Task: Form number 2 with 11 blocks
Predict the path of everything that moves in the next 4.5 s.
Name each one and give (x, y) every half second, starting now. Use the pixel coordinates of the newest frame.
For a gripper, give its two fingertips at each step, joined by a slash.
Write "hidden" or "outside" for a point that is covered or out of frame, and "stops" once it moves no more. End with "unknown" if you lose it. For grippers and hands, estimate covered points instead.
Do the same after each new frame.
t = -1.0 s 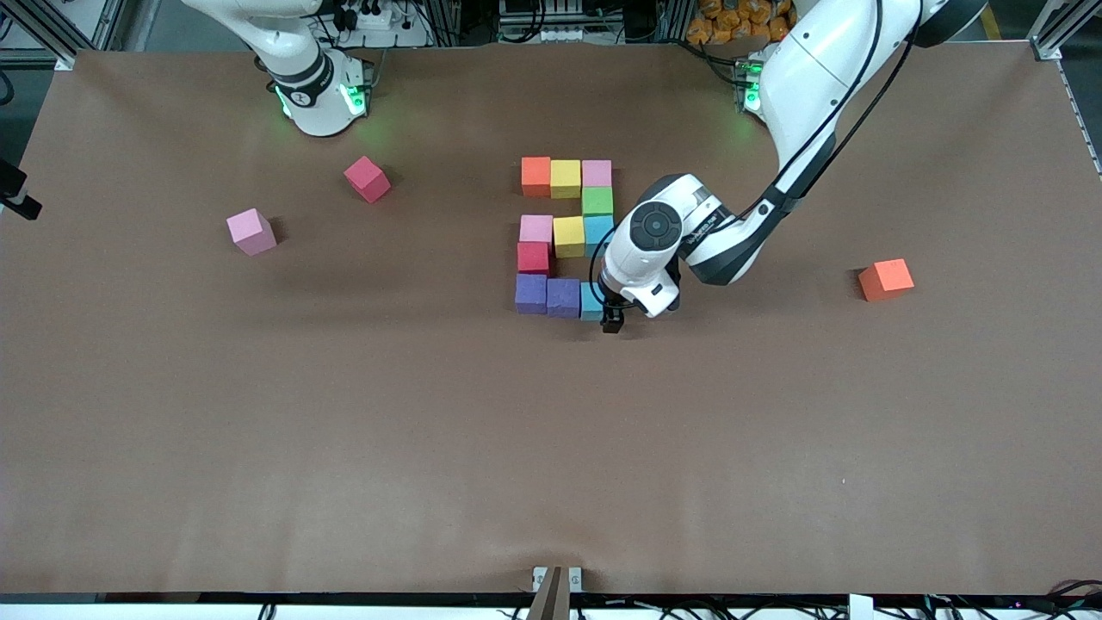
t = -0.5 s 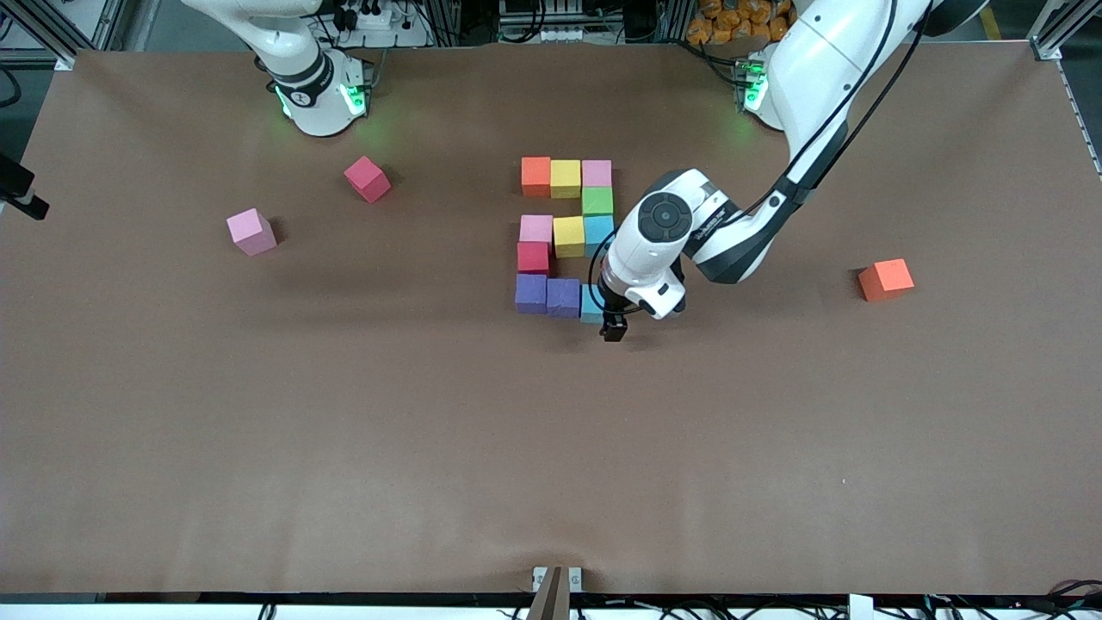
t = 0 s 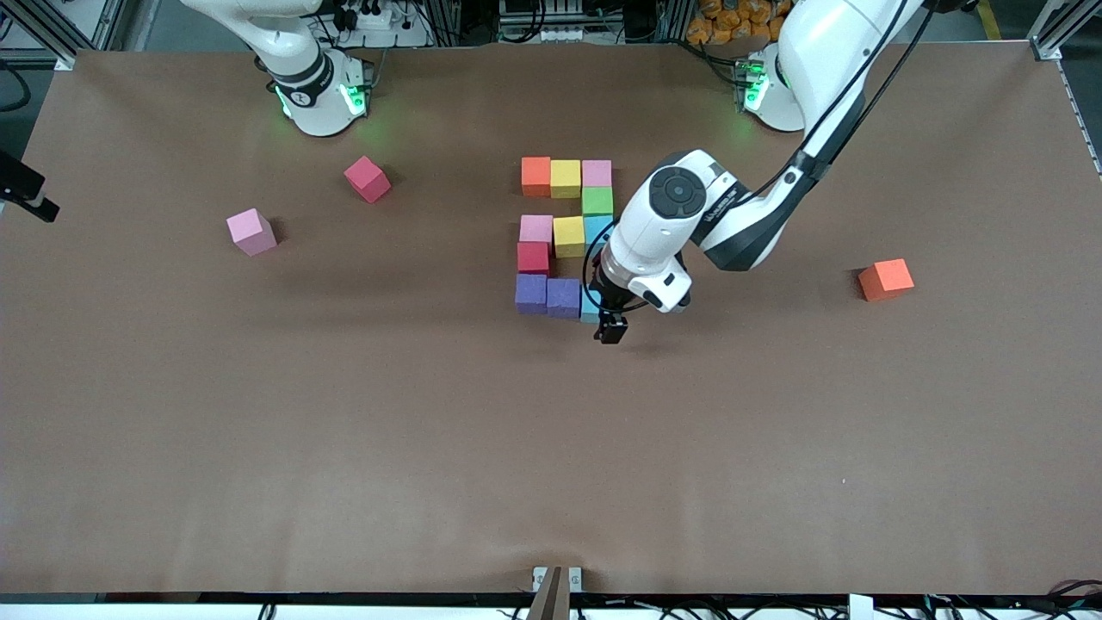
robot's left gripper: (599, 337)/(592, 292) (625, 370)/(622, 323) (653, 397)/(669, 354) (728, 425)/(759, 389) (765, 407)/(810, 381) (886, 339)/(941, 319) (947, 233)/(1016, 221) (947, 205)/(1019, 202) (921, 201)/(993, 201) (920, 203)/(992, 202)
robot's right gripper: outside/(56, 218) outside/(67, 210) (1, 204)/(71, 209) (2, 204)/(72, 209) (2, 205)/(72, 209) outside/(68, 209) outside/(67, 209) (0, 205)/(70, 209) (31, 216)/(102, 217) (28, 218)/(99, 218)

